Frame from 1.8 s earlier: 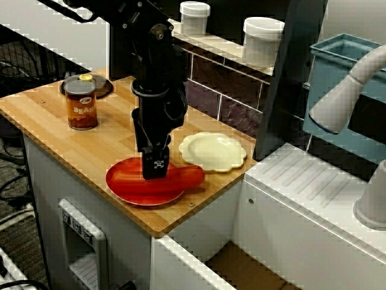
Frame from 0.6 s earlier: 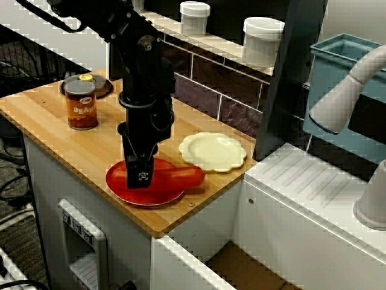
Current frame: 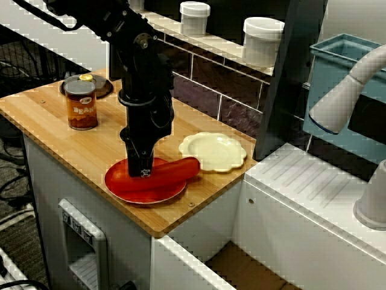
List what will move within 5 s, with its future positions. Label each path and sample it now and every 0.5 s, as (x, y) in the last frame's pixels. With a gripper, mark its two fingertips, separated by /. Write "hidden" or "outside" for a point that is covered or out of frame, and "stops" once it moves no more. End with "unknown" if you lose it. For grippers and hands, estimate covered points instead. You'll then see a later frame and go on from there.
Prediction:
red toy sausage: (155, 176) (155, 174) (154, 173) (154, 173) (152, 173) (150, 163) (150, 121) (172, 115) (194, 114) (200, 120) (194, 128)
black robot gripper: (141, 176)/(136, 167) (143, 179)/(135, 160) (148, 185)/(137, 158) (155, 196)/(142, 162) (155, 195)/(144, 164) (153, 181)/(143, 154) (153, 139)/(141, 114) (176, 134)/(164, 110) (198, 132)/(184, 110) (204, 137)/(191, 116) (201, 141)/(186, 121)

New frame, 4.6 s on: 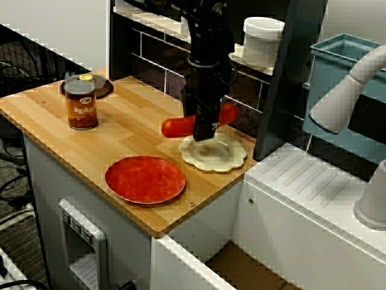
red toy sausage: (200, 123) (193, 129) (186, 136) (183, 138) stops
can of beans: (81, 105) (81, 105) (81, 105) (81, 105) (81, 105) (81, 105) (81, 105) (81, 105) (81, 105) (81, 105) (93, 103)
black robot gripper: (204, 139)/(191, 118) (200, 141)/(185, 122) (197, 144)/(180, 126) (180, 136)/(162, 120) (154, 121)/(135, 108) (125, 103)/(106, 93) (93, 83)/(76, 76) (66, 80)/(52, 76) (52, 103)/(49, 90) (52, 127)/(47, 112) (78, 140)/(69, 123)

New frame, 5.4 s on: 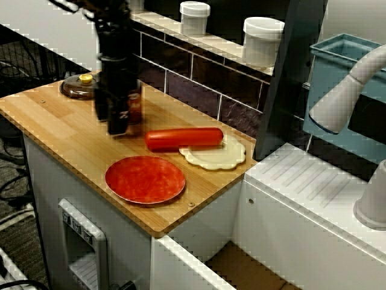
can of beans: (128, 101) (139, 101) (150, 100) stops
black robot gripper: (118, 133)/(104, 120) (120, 127)/(107, 114) (123, 121)/(109, 109) (93, 109)/(78, 98) (72, 96)/(57, 85) (72, 87)/(67, 77) (73, 82)/(75, 73) (74, 79)/(80, 71) (75, 82)/(82, 72) (78, 84)/(86, 74) (83, 88)/(89, 77)

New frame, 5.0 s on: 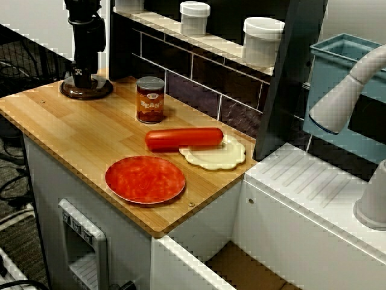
black robot gripper: (83, 88)/(89, 77) (86, 81)/(89, 76) (86, 80)/(89, 76) (83, 85)/(88, 77) (80, 88)/(87, 77) (77, 88)/(85, 77) (75, 84)/(83, 74) (75, 77)/(83, 67) (76, 71)/(83, 60) (82, 69)/(87, 57) (83, 71)/(88, 59)

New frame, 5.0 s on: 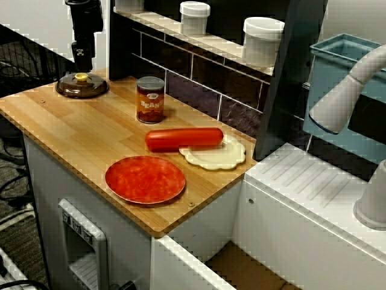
tinted pot lid with yellow knob: (82, 86) (82, 86) (82, 86) (81, 87) (80, 88) (80, 90) (80, 90) (80, 90) (80, 91) (80, 93) (82, 99)
black robot gripper: (83, 71)/(88, 59) (82, 77)/(87, 66) (81, 81)/(86, 71) (81, 82)/(86, 72) (81, 82)/(86, 73) (81, 83)/(85, 74) (81, 84)/(86, 74) (81, 89)/(86, 78) (81, 90)/(86, 82) (80, 90)/(86, 83) (81, 96)/(88, 89)

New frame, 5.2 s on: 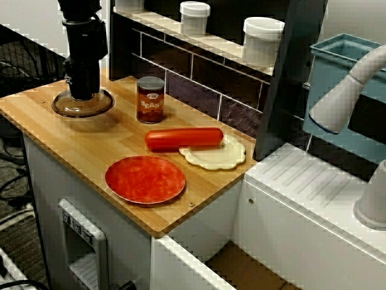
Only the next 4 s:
tinted pot lid with yellow knob: (83, 102) (80, 121) (84, 127) (88, 134) stops
black robot gripper: (81, 99)/(90, 92) (77, 118)/(89, 109) (82, 124)/(93, 114) (86, 130)/(98, 119) (90, 127)/(100, 112) (98, 126)/(103, 110) (121, 137)/(119, 118) (145, 136)/(136, 118) (160, 136)/(145, 117)

